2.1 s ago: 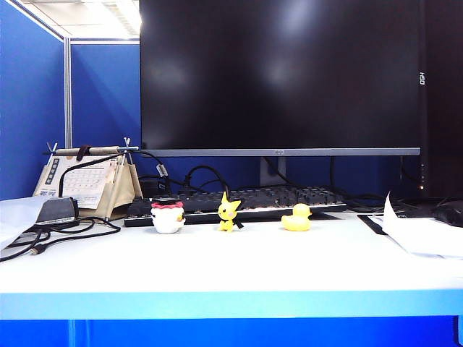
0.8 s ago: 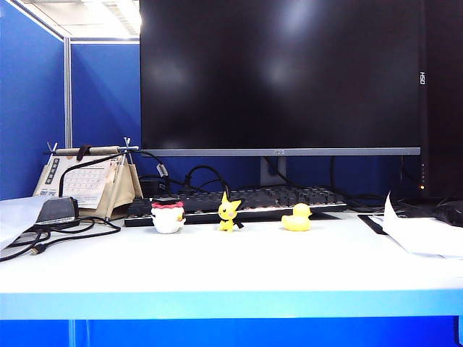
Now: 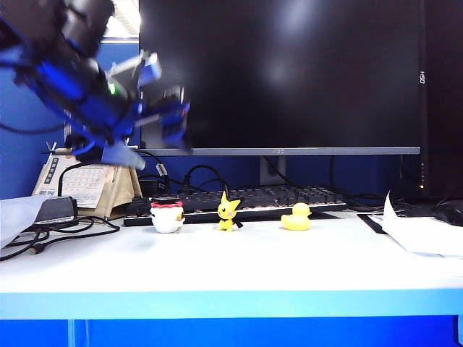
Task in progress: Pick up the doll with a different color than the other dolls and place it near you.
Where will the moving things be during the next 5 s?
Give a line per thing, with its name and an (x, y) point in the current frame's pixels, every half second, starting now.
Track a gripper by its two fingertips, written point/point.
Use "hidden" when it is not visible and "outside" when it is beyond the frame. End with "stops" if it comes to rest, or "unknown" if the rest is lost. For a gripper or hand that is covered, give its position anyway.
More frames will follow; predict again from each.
white doll with red and black hat: (168, 216) (168, 216) (169, 214) (172, 215) (189, 218) (190, 216) (191, 216) (191, 216) (191, 216) (193, 216) (195, 200)
yellow Pichu figure: (229, 213) (229, 213) (229, 213) (229, 213) (229, 213) (229, 213) (229, 213) (231, 214) (242, 216) (247, 218) (247, 218)
robot's left gripper: (144, 163)/(193, 150) (138, 195)/(184, 183) (159, 196)/(201, 184) (155, 205)/(198, 197) (178, 232)/(222, 217) (166, 225)/(210, 217) (167, 217)/(211, 211) (176, 216)/(218, 207) (184, 224)/(226, 214) (190, 229)/(219, 222) (190, 228)/(217, 221)

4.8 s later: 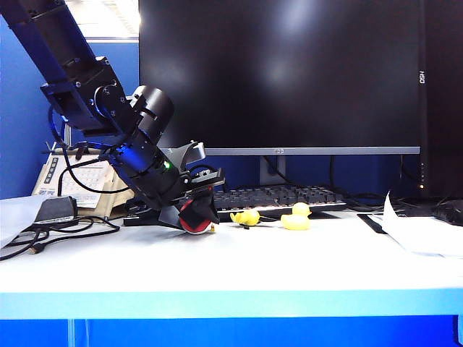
white doll with red and black hat: (195, 217) (194, 178) (224, 159) (224, 179) (223, 197) (224, 206) (232, 214) (232, 237) (233, 242) (235, 245) (236, 246)
robot's left gripper: (193, 229)/(220, 223) (192, 190)/(218, 181) (217, 173)/(246, 164) (249, 188)/(288, 182) (218, 212)/(257, 208) (220, 212)/(257, 206) (229, 228)/(267, 221) (228, 250)/(267, 244) (230, 254)/(269, 248) (220, 261)/(273, 254) (216, 248)/(277, 241)

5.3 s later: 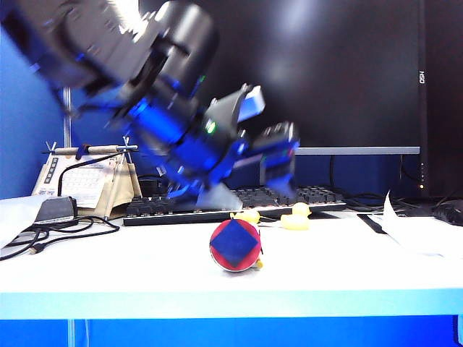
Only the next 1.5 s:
robot's left gripper: (242, 209)/(300, 197) (221, 91)/(226, 89) (23, 78)/(27, 75) outside

